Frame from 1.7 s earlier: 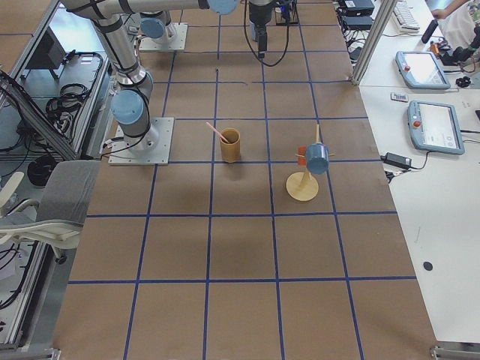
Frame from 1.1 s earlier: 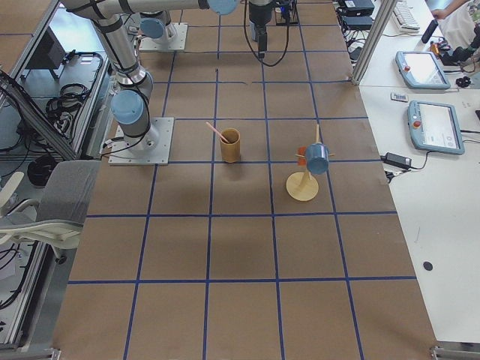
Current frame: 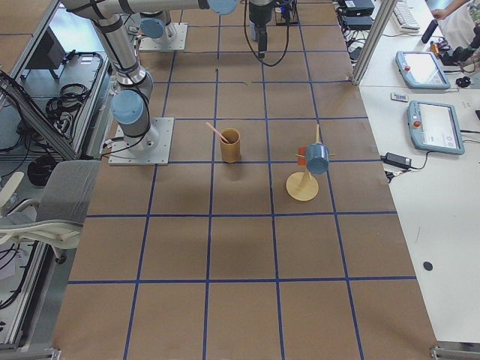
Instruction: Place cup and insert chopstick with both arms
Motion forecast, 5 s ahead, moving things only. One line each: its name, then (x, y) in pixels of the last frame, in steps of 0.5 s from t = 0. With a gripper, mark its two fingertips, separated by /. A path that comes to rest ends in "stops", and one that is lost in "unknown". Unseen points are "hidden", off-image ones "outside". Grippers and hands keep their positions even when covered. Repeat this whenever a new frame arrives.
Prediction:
light blue cup: (257, 28) hidden hidden hidden hidden (257, 28) (257, 28) (257, 27) (257, 28) (259, 35) (263, 42)
left gripper: (262, 58)/(262, 52) (259, 68)/(259, 61) (256, 77)/(256, 70) (250, 88)/(251, 81) (236, 108)/(237, 101) (222, 128)/(222, 120) (216, 134)/(217, 126) (213, 135)/(214, 127) (211, 135)/(212, 127) (211, 131)/(211, 126) (210, 126)/(211, 123)
right gripper: outside outside outside outside outside (261, 14)/(261, 9) (260, 18)/(260, 12) (259, 22)/(259, 17) (259, 28)/(259, 22) (263, 35)/(262, 29) (267, 42)/(267, 36)

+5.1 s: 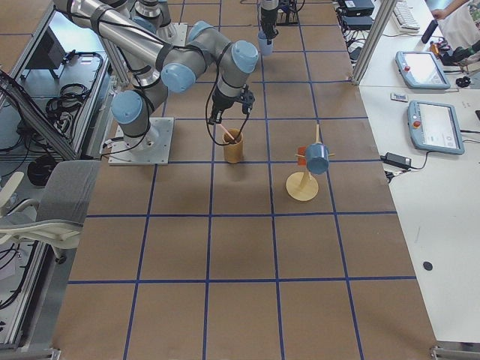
pink chopstick: (229, 134) (227, 115) (236, 105) (248, 95) (259, 86) (270, 69) (280, 51) (274, 39) (272, 41) (272, 47) (273, 52)
light blue cup: (265, 43) (280, 60) (281, 65) (281, 68) stops
left gripper: (211, 124)/(211, 121) (209, 103)/(209, 100) (218, 93)/(218, 90) (228, 85)/(229, 82) (238, 76)/(239, 73) (250, 59)/(251, 57) (262, 41)/(263, 38) (257, 29)/(258, 27) (256, 30)/(257, 28) (257, 35)/(258, 33) (258, 39)/(259, 37)
right gripper: (269, 43)/(269, 38) (285, 60)/(283, 55) (288, 54)/(287, 48) (290, 44)/(289, 39) (291, 35)/(291, 29) outside outside outside outside outside outside

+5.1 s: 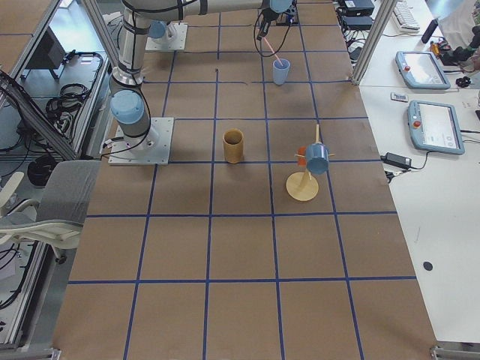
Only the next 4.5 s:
left gripper: (259, 40)/(259, 38) (265, 43)/(266, 40) (273, 45)/(274, 40) (283, 44)/(283, 37) (274, 49)/(273, 42) (266, 53)/(266, 46) (263, 53)/(263, 47) stops

